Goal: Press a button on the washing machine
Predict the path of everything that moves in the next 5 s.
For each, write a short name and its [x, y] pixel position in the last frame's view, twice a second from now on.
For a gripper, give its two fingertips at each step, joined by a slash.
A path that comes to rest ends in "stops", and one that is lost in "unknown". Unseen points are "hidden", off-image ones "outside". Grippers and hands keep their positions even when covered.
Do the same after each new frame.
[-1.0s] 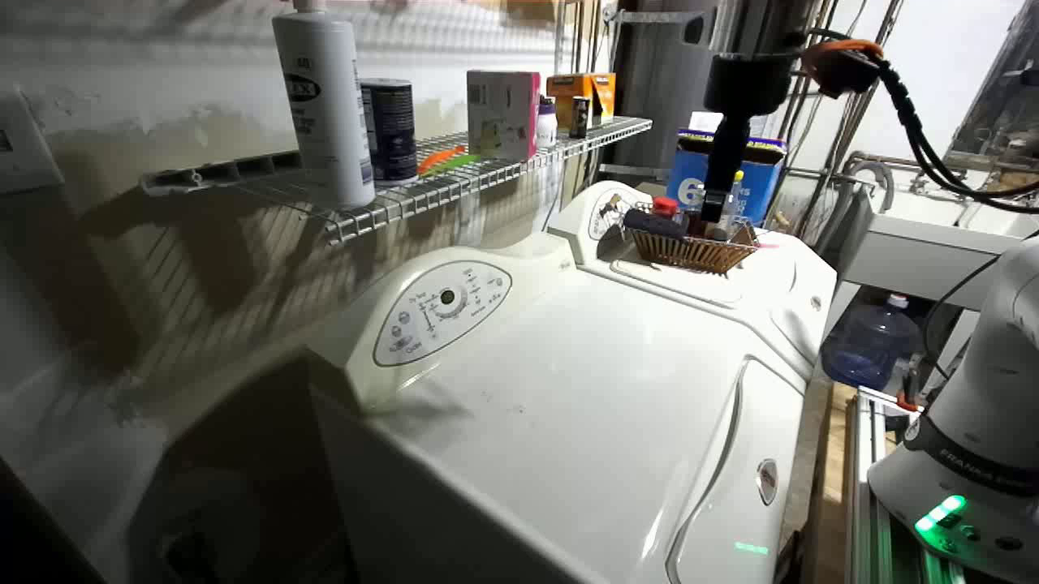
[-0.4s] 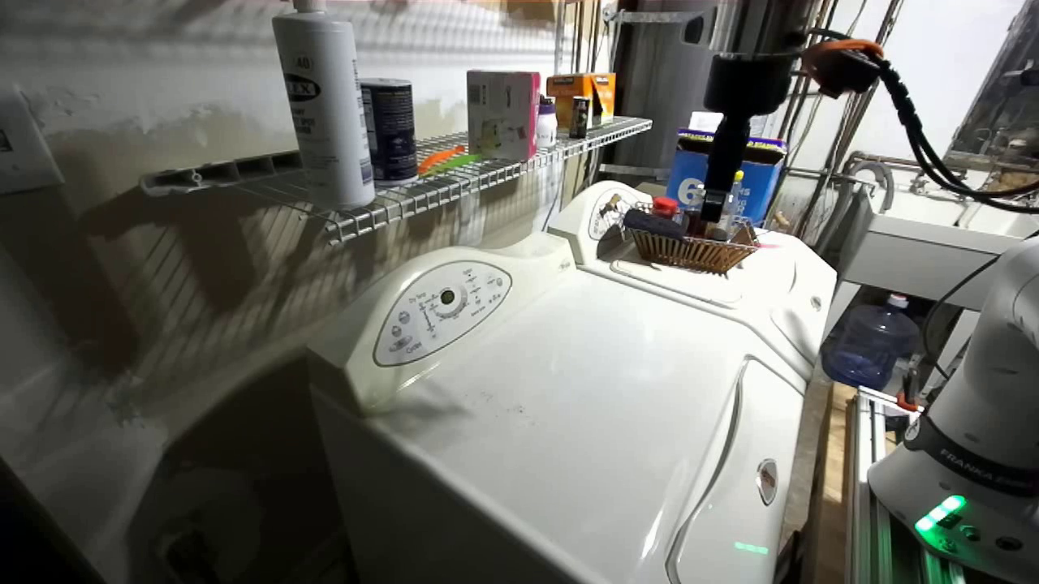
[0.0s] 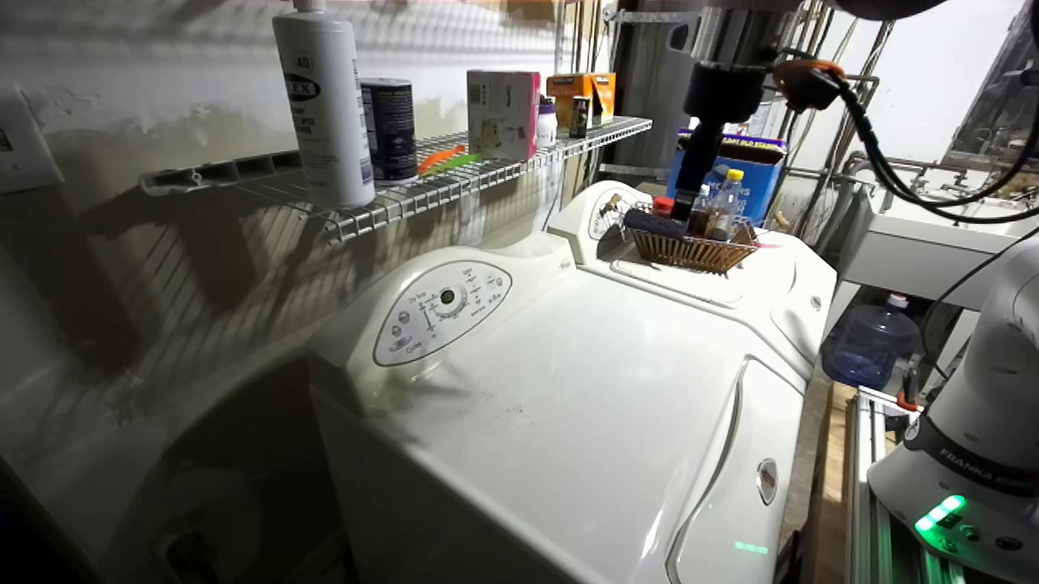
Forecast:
gripper: [690, 193]/[679, 216] [636, 215]/[621, 229] [590, 256]/[581, 261] [544, 264]/[544, 264] [522, 274]/[521, 274] [522, 275]/[522, 275] [523, 279]/[523, 279] [514, 281]/[514, 281] [502, 282]/[502, 282] stops

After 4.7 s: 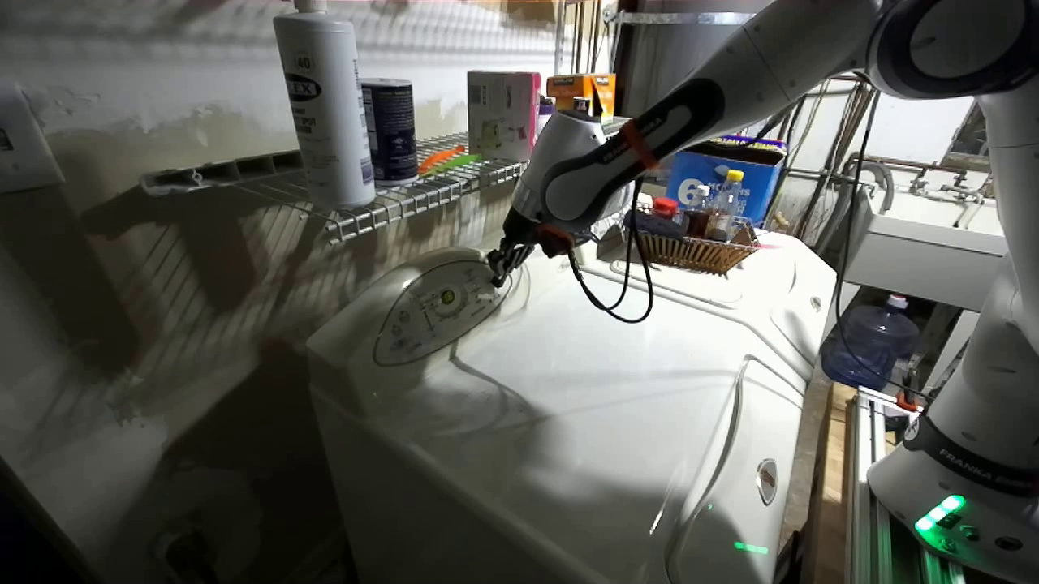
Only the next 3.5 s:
gripper: [497, 284]/[496, 284] [496, 285]/[496, 285] [496, 285]/[495, 285] [502, 296]/[499, 298] [531, 303]/[513, 312] [557, 268]/[530, 279] [592, 252]/[566, 270] [597, 252]/[571, 270]

